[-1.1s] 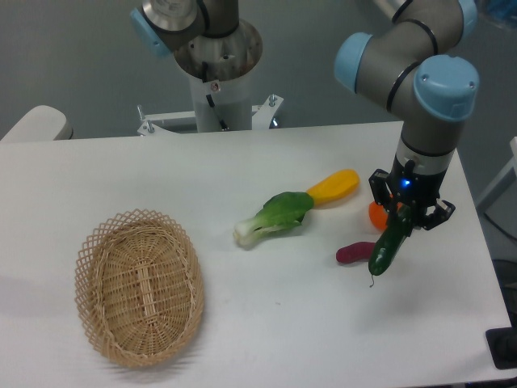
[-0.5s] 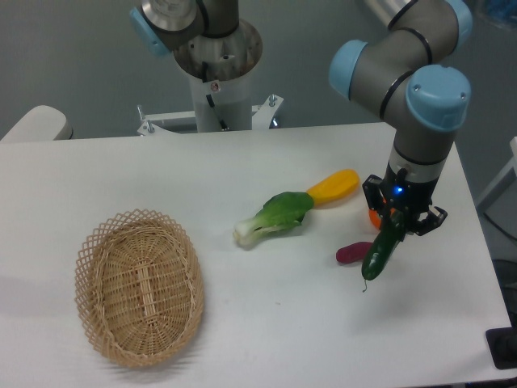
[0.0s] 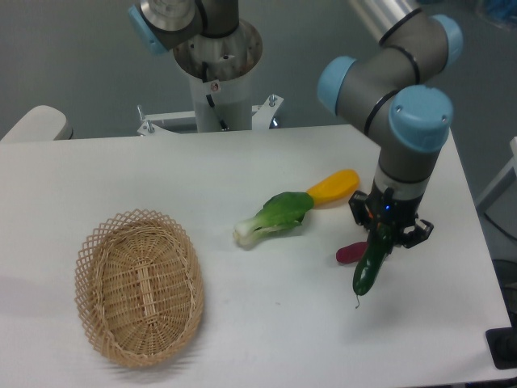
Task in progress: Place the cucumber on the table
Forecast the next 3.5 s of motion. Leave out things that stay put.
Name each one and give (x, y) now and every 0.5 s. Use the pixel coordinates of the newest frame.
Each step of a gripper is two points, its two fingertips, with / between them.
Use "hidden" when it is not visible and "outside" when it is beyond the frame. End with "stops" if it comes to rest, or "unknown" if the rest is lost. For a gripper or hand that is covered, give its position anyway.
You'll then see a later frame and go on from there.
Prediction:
green cucumber: (373, 258) (352, 289) (306, 303) (274, 304) stops
gripper: (386, 247)/(377, 243) (359, 274)/(351, 272) (311, 291)/(302, 289) (277, 291)/(267, 288) (293, 296)/(257, 284) (341, 300)/(292, 290) (420, 275)/(368, 259) (460, 233)/(416, 206)

